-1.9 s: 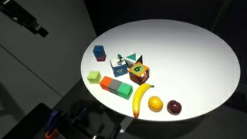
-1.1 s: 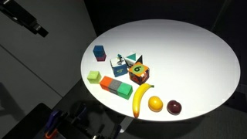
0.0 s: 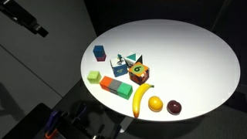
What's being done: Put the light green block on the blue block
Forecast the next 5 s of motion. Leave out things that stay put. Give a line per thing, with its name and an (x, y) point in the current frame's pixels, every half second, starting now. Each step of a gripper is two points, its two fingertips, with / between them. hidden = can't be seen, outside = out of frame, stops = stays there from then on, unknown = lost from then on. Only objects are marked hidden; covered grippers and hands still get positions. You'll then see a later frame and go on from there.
gripper: (46, 36)/(38, 33) (49, 33)/(41, 32) (58, 29)/(49, 28) (66, 38)/(59, 36) (70, 38)/(62, 35) (71, 42)/(61, 35) (73, 43)/(63, 36) (73, 43)/(63, 36) (79, 51)/(70, 44) (88, 57)/(77, 50) (96, 62)/(83, 58)

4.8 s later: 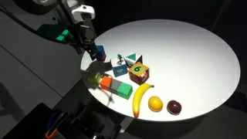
light green block: (94, 77) (94, 77) (94, 77) (94, 77) (94, 77) (94, 77) (94, 77) (94, 77) (93, 77) (92, 70) (93, 61)
gripper: (93, 60)/(81, 54) (98, 64)/(85, 61) (99, 64)/(85, 61) (98, 67)/(85, 64) (99, 71)/(86, 68) (100, 72)/(86, 71) (100, 75)/(86, 74) (97, 78)/(88, 77) (96, 77)/(89, 76) (96, 70)/(88, 70) (96, 61)/(89, 61)

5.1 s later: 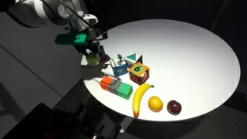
light green block: (93, 59) (94, 54) (95, 49) (96, 45) stops
gripper: (96, 59)/(89, 58) (96, 50)/(88, 50) (98, 45)/(90, 45) (100, 45)/(91, 44) (101, 44)/(89, 43) (99, 39)/(87, 38) (97, 35)/(85, 35) (91, 40)/(80, 39) (77, 38)/(65, 37) (70, 29)/(58, 28) (66, 23)/(55, 22)

